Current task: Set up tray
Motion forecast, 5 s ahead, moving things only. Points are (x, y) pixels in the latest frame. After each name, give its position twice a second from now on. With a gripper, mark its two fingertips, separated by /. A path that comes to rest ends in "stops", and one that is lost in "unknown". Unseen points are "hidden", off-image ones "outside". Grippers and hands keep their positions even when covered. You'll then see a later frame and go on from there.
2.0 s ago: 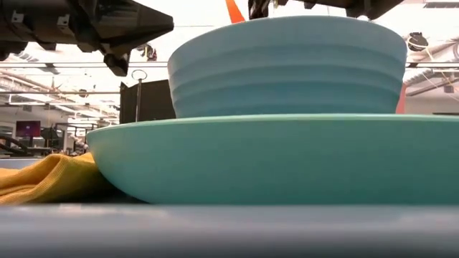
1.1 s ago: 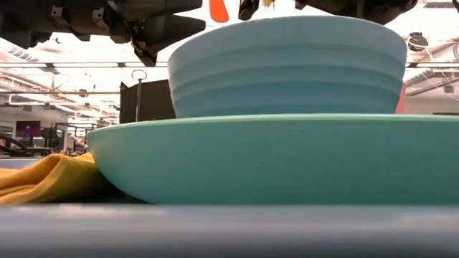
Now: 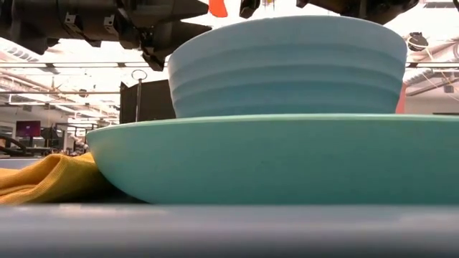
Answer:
orange-handled fork: (217, 4) (216, 6) (213, 8) (210, 9) (207, 9) (202, 10) (190, 13) (172, 17) (98, 14) (16, 21) (13, 19)
robot's left gripper: (209, 27)/(204, 7) (207, 24)/(199, 4) (211, 25)/(209, 12) (210, 19)/(210, 18) (205, 16)/(205, 16) (201, 24)/(201, 24) (195, 20)/(195, 20) (167, 32)/(167, 32) (85, 7)/(85, 7) (14, 11)/(14, 11) outside

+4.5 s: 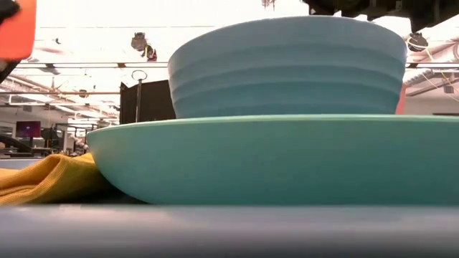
orange-handled fork: (16, 21) (13, 19) (11, 16) (12, 20) (16, 48) (19, 61) (28, 89) (32, 118) (38, 132) (41, 138) (43, 143)
robot's left gripper: (14, 11)/(14, 11) outside outside outside outside outside outside outside outside outside outside

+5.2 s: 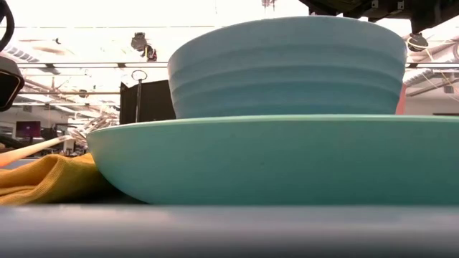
yellow cloth napkin: (54, 181) (54, 181) (54, 181) (54, 181) (54, 181) (54, 181) (54, 181) (53, 180) (46, 180) (39, 182) (37, 182)
teal plate: (290, 159) (290, 159) (290, 159) (290, 159) (290, 159) (290, 159) (290, 159) (290, 159) (286, 159) (278, 159) (275, 160)
blue ribbed bowl: (288, 82) (288, 82) (288, 82) (288, 82) (288, 82) (288, 82) (288, 82) (288, 82) (284, 81) (277, 80) (274, 79)
robot's left gripper: outside outside outside (68, 141)/(70, 138) (81, 157)/(94, 143) (83, 167)/(95, 161) (83, 173)/(94, 172) (82, 180)/(91, 179) (84, 181)/(87, 181) (78, 178)/(81, 177) (73, 170)/(76, 170)

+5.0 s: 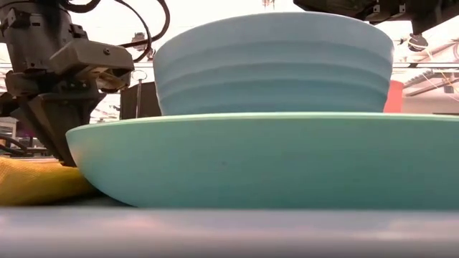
robot's left gripper: (73, 170)/(76, 170) (64, 173)/(67, 172) (62, 172)/(66, 172) (50, 173)/(55, 172) (55, 171)/(59, 170) (57, 170)/(62, 169) (54, 169)/(59, 168) (48, 169)/(67, 166) (83, 125)/(97, 119) (127, 84)/(136, 77) (87, 109)/(95, 109)

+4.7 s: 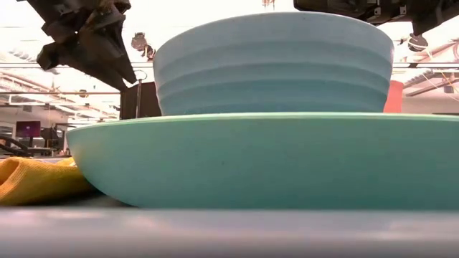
robot's left gripper: (126, 89)/(135, 83) (68, 110)/(77, 112) (47, 134)/(55, 138) (52, 150)/(60, 154) (59, 159)/(66, 163) (59, 169)/(66, 173) (65, 172)/(66, 172) (68, 170)/(69, 170) (66, 168)/(67, 169) (67, 163)/(67, 163) (86, 137)/(86, 137)
robot's right gripper: (294, 10)/(291, 12) (294, 12)/(292, 14) (294, 13)/(292, 15) (294, 15)/(292, 16) (295, 15)/(292, 17) (294, 16)/(292, 18) (294, 16)/(292, 18) (294, 19)/(292, 20) (288, 31)/(286, 33) (287, 29)/(285, 31) (281, 24)/(280, 24)

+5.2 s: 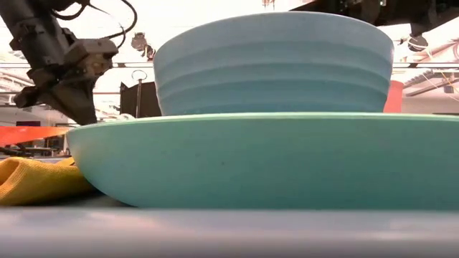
orange-handled spoon: (56, 130) (61, 116) (60, 117) hidden hidden hidden hidden hidden (37, 156) hidden hidden
robot's left gripper: (97, 129)/(97, 129) (108, 111)/(108, 111) (99, 118)/(99, 118) (82, 141)/(82, 141) (80, 164)/(80, 164) (73, 170)/(73, 170) (66, 170)/(66, 170) (53, 157)/(53, 157) (63, 157)/(63, 157) (68, 170)/(68, 170) (77, 169)/(77, 169)
robot's right gripper: (276, 26)/(275, 26) (273, 23)/(273, 24) (272, 9)/(272, 9) (272, 8)/(272, 8) (272, 9)/(272, 9) (276, 4)/(275, 4) outside (283, 9)/(281, 11) stops

